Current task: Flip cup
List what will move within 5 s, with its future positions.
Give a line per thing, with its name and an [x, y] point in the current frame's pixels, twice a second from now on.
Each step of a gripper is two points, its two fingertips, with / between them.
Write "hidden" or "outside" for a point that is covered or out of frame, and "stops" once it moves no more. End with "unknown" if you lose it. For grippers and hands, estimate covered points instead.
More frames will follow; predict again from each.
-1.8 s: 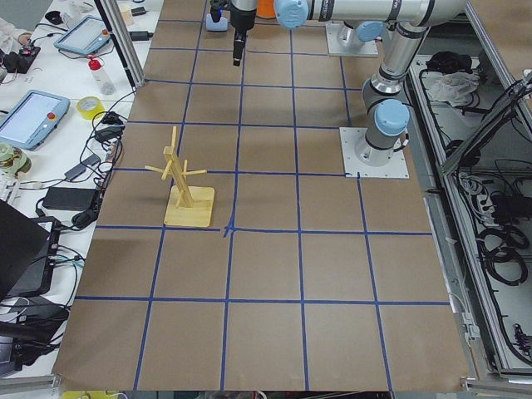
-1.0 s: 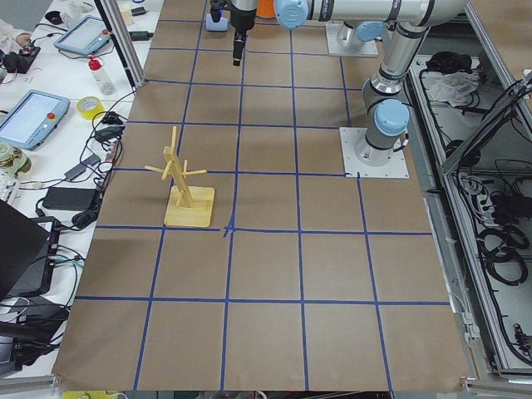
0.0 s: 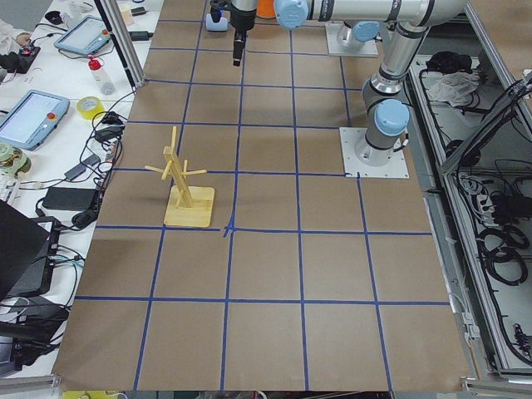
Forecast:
light blue cup: [217, 23] [217, 23] [217, 23] [217, 23] [217, 23] [216, 33] [216, 50] [218, 64] [222, 78] [229, 87] [234, 91]
robot's right gripper: outside [220, 1]/outside [209, 24]/[212, 14] [210, 31]/[213, 22] [212, 34]/[214, 26] [209, 37]/[209, 29] [213, 61]/[207, 52] [223, 78]/[211, 70] [230, 87]/[214, 83] [241, 96]/[225, 95] [244, 97]/[227, 96]

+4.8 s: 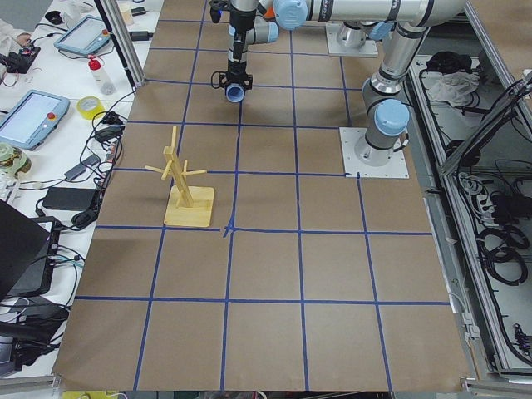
robot's left gripper: [236, 67]/[238, 50] [236, 67]/[238, 50] [237, 67]/[239, 50] [236, 69]/[238, 51] [231, 82]/[230, 61] [223, 98]/[221, 76] [225, 94]/[222, 73] [227, 96]/[224, 76] [232, 95]/[228, 76] [231, 90]/[227, 75] [225, 80]/[225, 78]
robot's right gripper: [244, 98]/[228, 97] [243, 93]/[224, 91] [240, 61]/[220, 56] [250, 13]/[230, 6] outside outside outside stops

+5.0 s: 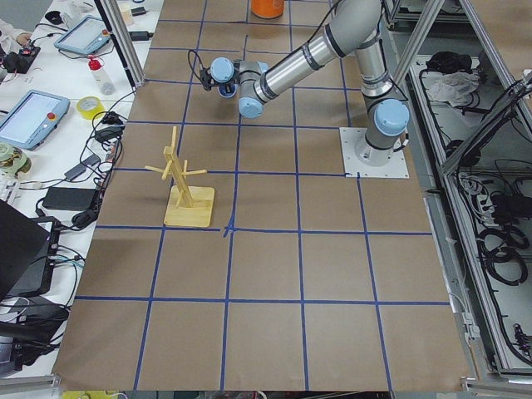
light blue cup: [228, 88] [219, 91] [210, 95] [200, 112] [193, 128] [194, 136] stops
robot's left gripper: [226, 80]/[225, 78] [217, 74]/[216, 73] [210, 85]/[210, 84] [201, 104]/[201, 103] [194, 123]/[195, 122] [196, 128]/[196, 127] [194, 128]/[196, 124] [199, 108]/[205, 94] [223, 70]/[227, 56] [236, 58]/[239, 44] [239, 59]/[242, 45]

